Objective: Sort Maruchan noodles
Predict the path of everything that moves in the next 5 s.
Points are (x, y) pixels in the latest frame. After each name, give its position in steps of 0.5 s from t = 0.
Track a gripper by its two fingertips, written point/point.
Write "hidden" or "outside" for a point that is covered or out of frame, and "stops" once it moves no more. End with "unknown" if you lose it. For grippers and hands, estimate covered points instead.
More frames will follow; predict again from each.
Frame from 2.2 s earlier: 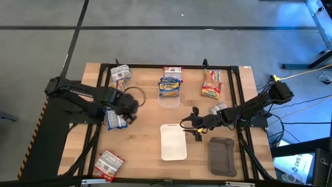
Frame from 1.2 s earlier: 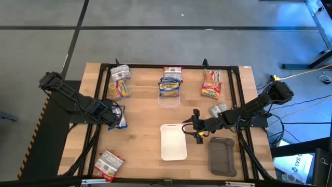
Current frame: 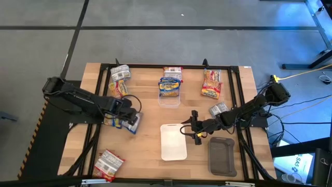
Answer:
blue Maruchan noodle packet: (132, 121) (142, 119) (148, 116) (152, 113) (153, 113) (155, 113) (160, 112) (166, 112) (172, 113) (176, 113) (173, 113)
robot's left gripper: (128, 116)/(128, 116) (142, 115)/(142, 115) (148, 113)/(148, 113) (151, 111)/(151, 111) (153, 112)/(153, 112) (154, 112)/(154, 112) (155, 111)/(155, 112) (152, 105)/(153, 110) (156, 106)/(158, 112) (158, 111)/(159, 118) (161, 107)/(162, 115)
robot's right gripper: (182, 134)/(181, 125) (181, 132)/(181, 123) (177, 119)/(178, 110) (166, 113)/(167, 103) (158, 116)/(159, 107) (158, 118)/(158, 109) (158, 117)/(158, 114) (175, 115)/(174, 112) (184, 115)/(183, 113) (180, 111)/(181, 107) (174, 116)/(174, 112)

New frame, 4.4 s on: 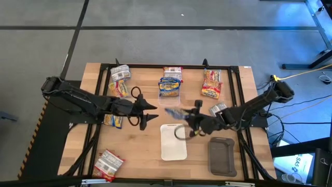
blue Maruchan noodle packet: (177, 113) (174, 113) (171, 113) (170, 113) (170, 114) (170, 113) (170, 112) (173, 101) (177, 93) (180, 93) (180, 93)
robot's left gripper: (158, 109)/(159, 116) (158, 109)/(159, 117) (168, 107)/(168, 115) (167, 110)/(167, 118) (164, 112)/(163, 119) (165, 113)/(165, 119) (163, 112)/(163, 115) (168, 96)/(168, 100) (174, 91)/(174, 94) (175, 91)/(175, 94) (177, 92)/(177, 95)
robot's right gripper: (181, 115)/(181, 111) (175, 114)/(176, 110) (172, 117)/(172, 113) (172, 117)/(172, 113) (171, 117)/(171, 113) (170, 117)/(170, 113) (182, 117)/(182, 107) (188, 115)/(188, 106) (190, 100)/(188, 98) (190, 93)/(188, 93) (190, 87)/(188, 89)

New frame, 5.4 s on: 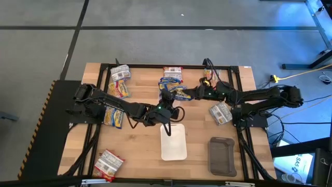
blue Maruchan noodle packet: (181, 94) (181, 95) (181, 93) (182, 99) (183, 107) (184, 116) (184, 117) (183, 116) (181, 110) (182, 101) (186, 88)
robot's left gripper: (177, 91)/(176, 94) (175, 94)/(175, 97) (172, 98)/(172, 102) (162, 104)/(162, 108) (168, 104)/(168, 109) (177, 103)/(178, 110) (181, 111)/(181, 117) (181, 112)/(181, 116) (176, 107)/(176, 111) (176, 100)/(176, 105) (179, 83)/(179, 88)
robot's right gripper: (182, 92)/(181, 93) (182, 93)/(181, 93) (185, 91)/(185, 91) (190, 95)/(189, 94) (191, 112)/(189, 109) (190, 117)/(189, 114) (189, 114)/(187, 111) (187, 111)/(186, 108) (197, 108)/(195, 100) (198, 109)/(197, 101) (195, 100)/(195, 92)

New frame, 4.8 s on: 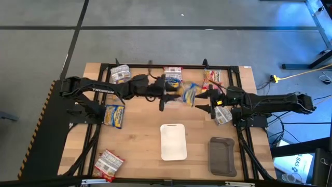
blue Maruchan noodle packet: (187, 93) (186, 82) (185, 79) (183, 79) (180, 83) (181, 98) (181, 101) (181, 101) (181, 101) (178, 99) (177, 97)
robot's left gripper: (181, 90)/(181, 95) (178, 81)/(179, 86) (178, 78)/(179, 83) (178, 79)/(179, 84) (163, 79)/(164, 86) (158, 88)/(159, 95) (169, 94)/(169, 103) (174, 97)/(174, 105) (174, 98)/(174, 103) stops
robot's right gripper: (195, 106)/(195, 97) (193, 94)/(193, 85) (185, 88)/(185, 79) (184, 85)/(184, 80) (185, 87)/(185, 86) (186, 103)/(186, 102) (185, 102)/(184, 101) (183, 102)/(183, 101) (191, 105)/(190, 97) (182, 99)/(183, 88) (177, 102)/(178, 94)

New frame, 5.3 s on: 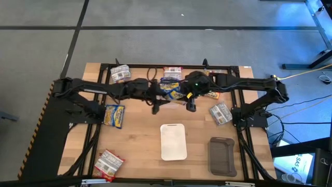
blue Maruchan noodle packet: (176, 96) (170, 87) (168, 87) (168, 89) (168, 90) (168, 93) (167, 95) stops
robot's left gripper: (169, 95)/(169, 101) (152, 103)/(153, 109) (154, 107)/(154, 113) (154, 106)/(154, 112) (153, 106)/(154, 112) (153, 106)/(154, 112) (153, 106)/(154, 112) (153, 106)/(154, 112) (155, 101)/(156, 107) (151, 107)/(154, 112) (114, 112)/(117, 118)
robot's right gripper: (178, 99)/(178, 96) (173, 87)/(174, 84) (169, 92)/(169, 89) (169, 95)/(169, 92) (170, 96)/(170, 93) (170, 98)/(169, 94) (169, 100)/(168, 95) (169, 96)/(169, 89) (182, 101)/(182, 93) (187, 128)/(185, 120) (188, 130)/(187, 121)

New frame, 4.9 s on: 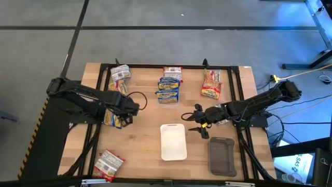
blue Maruchan noodle packet: (113, 116) (113, 116) (123, 124) (137, 124) (139, 123) (139, 123) (139, 123) (144, 122) (156, 120) (162, 119) (165, 120)
white rectangular tray: (173, 142) (173, 142) (173, 142) (173, 142) (173, 142) (173, 142) (172, 146) (170, 151) stops
robot's left gripper: (119, 112)/(123, 117) (109, 114)/(110, 120) (121, 124)/(123, 129) (137, 123)/(141, 127) (155, 130)/(157, 136) (156, 128)/(158, 134) (147, 120)/(150, 126) (131, 123)/(133, 129) (148, 120)/(149, 126) (156, 118)/(157, 124) (157, 118)/(159, 123)
robot's right gripper: (188, 130)/(187, 121) (188, 130)/(186, 121) (187, 130)/(186, 121) (187, 129)/(185, 121) (189, 132)/(188, 124) (184, 117)/(186, 110) (182, 129)/(182, 121) (179, 122)/(180, 115) (176, 117)/(179, 112) (173, 117)/(177, 112) (171, 120)/(174, 116)

